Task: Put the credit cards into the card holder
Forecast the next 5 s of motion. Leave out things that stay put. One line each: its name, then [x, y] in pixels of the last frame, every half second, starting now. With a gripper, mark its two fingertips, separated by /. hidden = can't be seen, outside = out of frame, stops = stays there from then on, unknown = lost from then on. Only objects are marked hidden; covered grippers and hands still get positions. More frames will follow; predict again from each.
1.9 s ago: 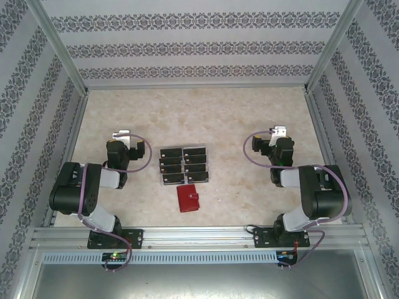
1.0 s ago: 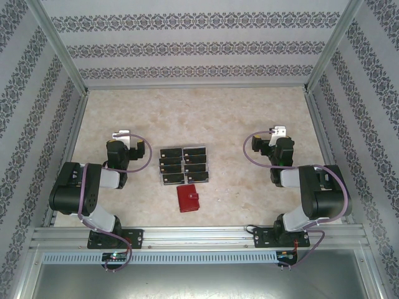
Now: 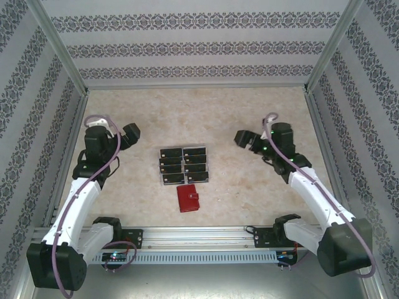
clear rack with black cards: [184, 165] [184, 165] [189, 161] [194, 158] [201, 153] [219, 143] [233, 134] stops
robot's left gripper: [116, 136]/[135, 127] [143, 163]/[160, 155] [158, 162]/[173, 155] [165, 158]/[181, 151] [177, 147]/[194, 141] [197, 132]/[214, 126] [212, 122]/[230, 117] [211, 124]/[228, 120] [201, 120]/[218, 115] [175, 129]/[193, 124] [153, 168]/[172, 163]
robot's right gripper: [237, 135]/[253, 140] [203, 163]/[220, 167] [196, 157]/[213, 161] [197, 150]/[212, 157] [209, 140]/[223, 150] [229, 131]/[241, 142] [244, 123]/[254, 137] [243, 123]/[254, 138] [254, 117]/[266, 131] [220, 148]/[240, 151] [202, 192]/[217, 189]

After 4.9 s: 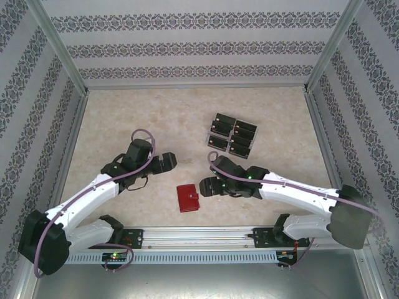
red card holder wallet: [188, 198] [188, 198] [188, 194] [188, 189] [190, 176] [189, 171] [188, 170] [189, 170] [185, 165] [181, 165] [180, 167]
robot's left gripper: [154, 164]/[174, 160] [154, 172]/[173, 166] [154, 174]/[174, 169] [158, 173]/[176, 168] [167, 170]/[183, 164] [180, 160]/[187, 153] [182, 161]/[187, 155] [186, 160]/[187, 158] [184, 155]/[185, 154] [176, 154]/[177, 154] [176, 154]/[177, 154]
robot's right gripper: [204, 188]/[220, 185] [193, 197]/[206, 195] [191, 198]/[199, 197] [195, 192]/[196, 192] [199, 178]/[199, 178] [198, 173]/[198, 173] [198, 170]/[198, 170] [197, 171]/[197, 171] [197, 162]/[207, 163] [187, 162]/[199, 162] [180, 165]/[193, 164]

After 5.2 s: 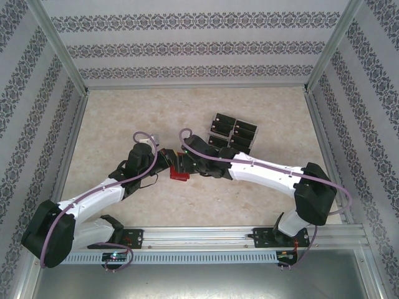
red card holder wallet: [180, 167] [180, 167] [181, 172] [184, 180] [188, 184] [189, 182] [190, 182] [190, 182] [192, 183] [192, 185] [195, 182]
robot's left gripper: [176, 154]/[177, 154] [175, 154]/[176, 153] [175, 154]/[175, 154] [174, 166]/[176, 165] [169, 171]/[178, 167] [172, 169]/[182, 166] [178, 171]/[189, 168] [182, 172]/[193, 169] [178, 172]/[189, 169] [175, 177]/[185, 175] [176, 174]/[185, 172]
robot's right gripper: [178, 164]/[190, 163] [183, 164]/[187, 164] [199, 165]/[199, 165] [200, 171]/[200, 171] [199, 177]/[199, 176] [198, 172]/[198, 172] [197, 172]/[198, 172] [196, 171]/[196, 171] [198, 170]/[198, 170] [205, 173]/[205, 173] [205, 166]/[205, 166]

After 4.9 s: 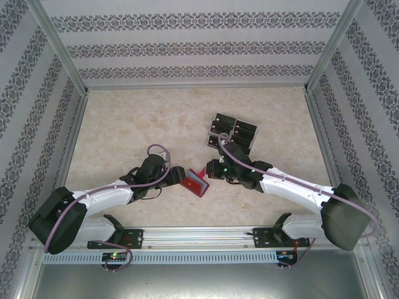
red card holder wallet: [195, 183] [196, 179] [200, 172] [217, 173] [217, 174] [217, 174] [219, 173] [221, 173] [221, 173] [221, 170] [209, 169]
robot's left gripper: [176, 175]/[185, 173] [174, 166]/[183, 164] [173, 172]/[182, 170] [176, 174]/[186, 171] [192, 167]/[202, 165] [195, 169]/[205, 166] [203, 168]/[212, 166] [205, 168]/[212, 166] [207, 170]/[210, 169] [209, 167]/[209, 167] [198, 161]/[198, 161]
robot's right gripper: [207, 169]/[207, 169] [206, 161]/[206, 161] [221, 164]/[221, 164] [245, 181]/[245, 181] [245, 184]/[245, 184] [245, 183]/[245, 183] [245, 181]/[245, 181] [245, 181]/[245, 181] [245, 181]/[245, 181] [243, 180]/[243, 180] [226, 174]/[235, 177]

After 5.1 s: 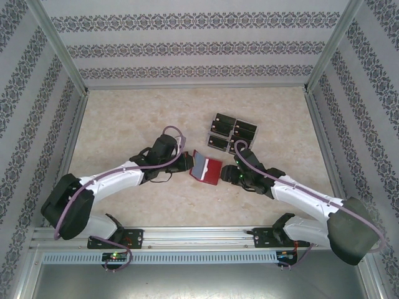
red card holder wallet: [206, 168] [191, 178] [192, 178] stops
robot's left gripper: [194, 162]/[194, 162] [179, 171]/[179, 171] [183, 170]/[186, 170] [185, 171]/[189, 171] [179, 172]/[180, 172] [177, 177]/[177, 176] stops
robot's right gripper: [224, 174]/[234, 176] [210, 174]/[214, 174] [202, 179]/[203, 179] [200, 178]/[202, 178] [204, 175]/[211, 177] [202, 175]/[212, 177] [199, 179]/[208, 180] stops

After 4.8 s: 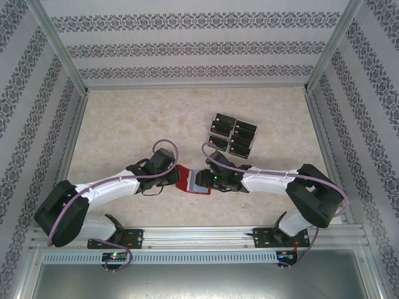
robot's left gripper: [178, 176]/[178, 176] [178, 176]/[178, 176] [168, 180]/[176, 178] [152, 177]/[168, 171] [145, 179]/[165, 172] [157, 176]/[178, 172] [161, 178]/[182, 178] [157, 181]/[178, 181] [156, 181]/[177, 181] [154, 182]/[176, 181] [159, 171]/[181, 170]
robot's right gripper: [198, 181]/[207, 182] [192, 177]/[200, 179] [185, 175]/[193, 177] [176, 174]/[184, 177] [171, 176]/[180, 179] [187, 174]/[192, 175] [196, 183]/[196, 184] [197, 183]/[198, 183] [202, 184]/[204, 185] [213, 154]/[220, 157] [227, 134]/[238, 132]

